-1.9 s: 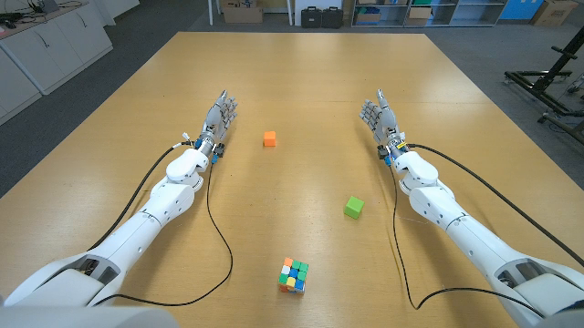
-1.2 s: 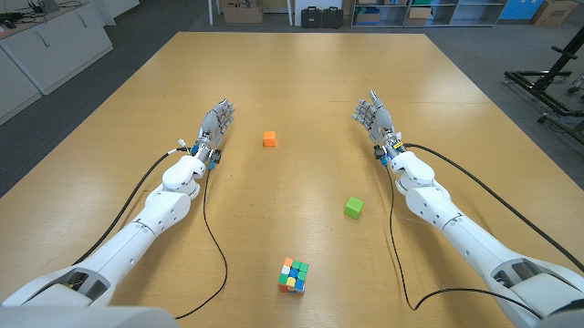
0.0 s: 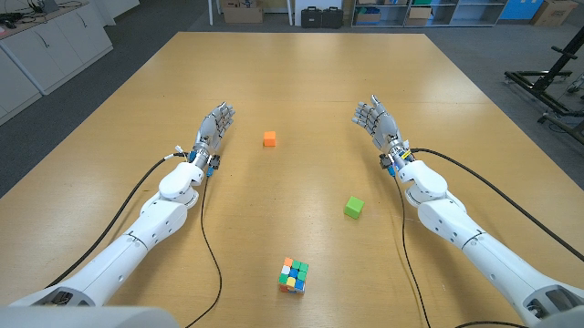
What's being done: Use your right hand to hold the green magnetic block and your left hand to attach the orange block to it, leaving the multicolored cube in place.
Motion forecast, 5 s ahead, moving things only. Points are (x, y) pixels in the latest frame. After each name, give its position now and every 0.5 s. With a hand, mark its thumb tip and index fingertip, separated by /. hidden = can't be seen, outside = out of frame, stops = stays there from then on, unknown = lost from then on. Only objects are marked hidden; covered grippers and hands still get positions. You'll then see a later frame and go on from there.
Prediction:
left robot hand: (224, 102)/(232, 107) (223, 102)/(231, 107) (224, 101)/(233, 105) (225, 100)/(233, 104) (225, 99)/(233, 104) (225, 98)/(234, 103) (222, 98)/(232, 103) (222, 98)/(233, 102) (227, 97)/(237, 102) (232, 97)/(242, 103) (235, 98)/(245, 103)
right robot hand: (373, 95)/(360, 103) (372, 97)/(359, 104) (374, 100)/(360, 106) (376, 106)/(363, 111) (378, 112)/(366, 115) (380, 118)/(369, 120) (378, 128)/(370, 127) (377, 138)/(373, 135) (378, 147)/(377, 141) (379, 155)/(381, 146) (378, 162)/(384, 150)

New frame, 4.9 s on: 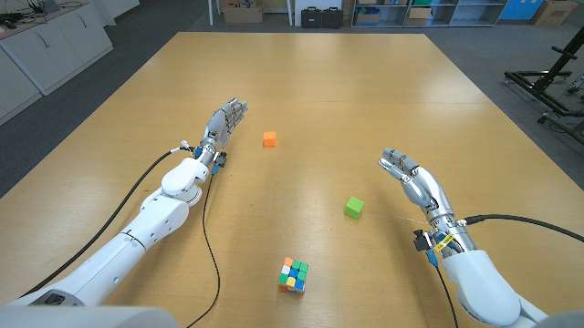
right robot hand: (379, 160)/(384, 149) (374, 166)/(383, 152) (370, 173)/(382, 156) (367, 180)/(380, 162) (363, 186)/(378, 165) (358, 190)/(372, 167) (355, 192)/(369, 168) (352, 192)/(366, 169) (351, 194)/(364, 172) (351, 199)/(365, 176) (352, 203)/(366, 180)

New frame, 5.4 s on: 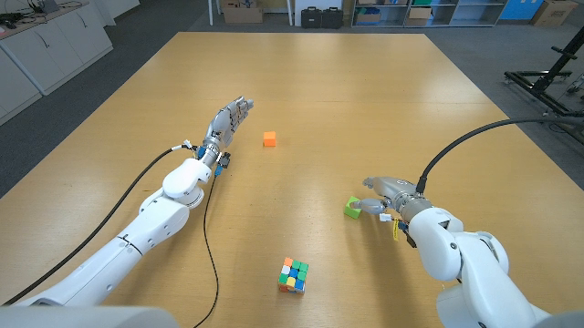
green block: (354, 207) (354, 207) (354, 207) (354, 207) (354, 207) (354, 207) (354, 207) (353, 206) (352, 203) (351, 197) (349, 188)
right robot hand: (350, 205)/(364, 182) (347, 208)/(360, 185) (345, 210)/(356, 187) (343, 213)/(355, 190) (342, 216)/(354, 193) (344, 217)/(354, 194) (346, 217)/(355, 196) (347, 214)/(355, 196) (347, 212)/(355, 194) (347, 206)/(355, 188) (346, 196)/(354, 179)

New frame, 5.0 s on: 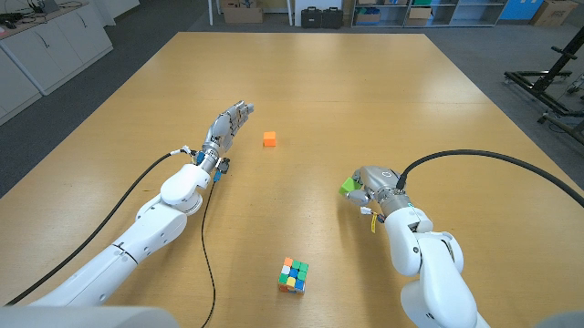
green block: (349, 188) (348, 176) (347, 164) (344, 149) (342, 141) (341, 136) (340, 131) (340, 128) stops
left robot hand: (242, 101)/(252, 106) (242, 102)/(251, 106) (243, 102)/(250, 104) (245, 103)/(247, 99) (243, 102)/(240, 99) (241, 102)/(239, 97) (241, 101)/(239, 96) (244, 102)/(238, 94) (249, 106)/(241, 94) (252, 111)/(246, 94) (253, 116)/(249, 97)
right robot hand: (346, 196)/(354, 179) (344, 185)/(353, 167) (342, 172)/(353, 154) (339, 158)/(351, 140) (336, 149)/(350, 134) (335, 142)/(350, 129) (334, 137)/(350, 125) (335, 133)/(350, 123) stops

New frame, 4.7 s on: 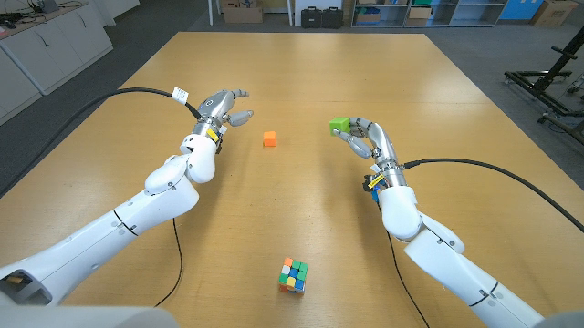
left robot hand: (253, 113)/(248, 95) (253, 118)/(250, 99) (253, 122)/(253, 103) (254, 127)/(256, 109) (255, 130)/(258, 113) (256, 133)/(259, 116) (260, 135)/(263, 117) (262, 138)/(265, 119) (265, 139)/(266, 121) (268, 140)/(268, 124) (270, 142)/(270, 126)

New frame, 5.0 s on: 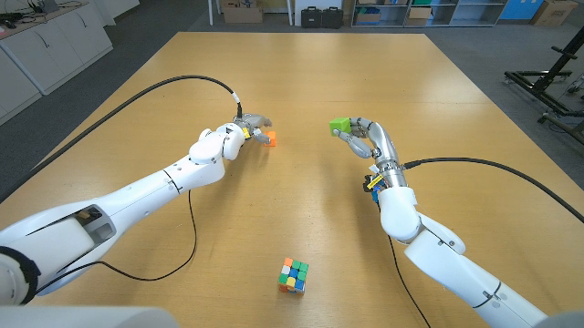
orange block: (269, 138) (269, 138) (269, 138) (269, 138) (268, 139) (266, 139) (261, 138) (257, 136) stops
left robot hand: (270, 142)/(270, 126) (272, 143)/(272, 128) (273, 143)/(273, 129) (271, 142)/(272, 129) (270, 143)/(271, 130) (268, 142)/(269, 131) (264, 141)/(265, 128) (260, 140)/(260, 126) stops

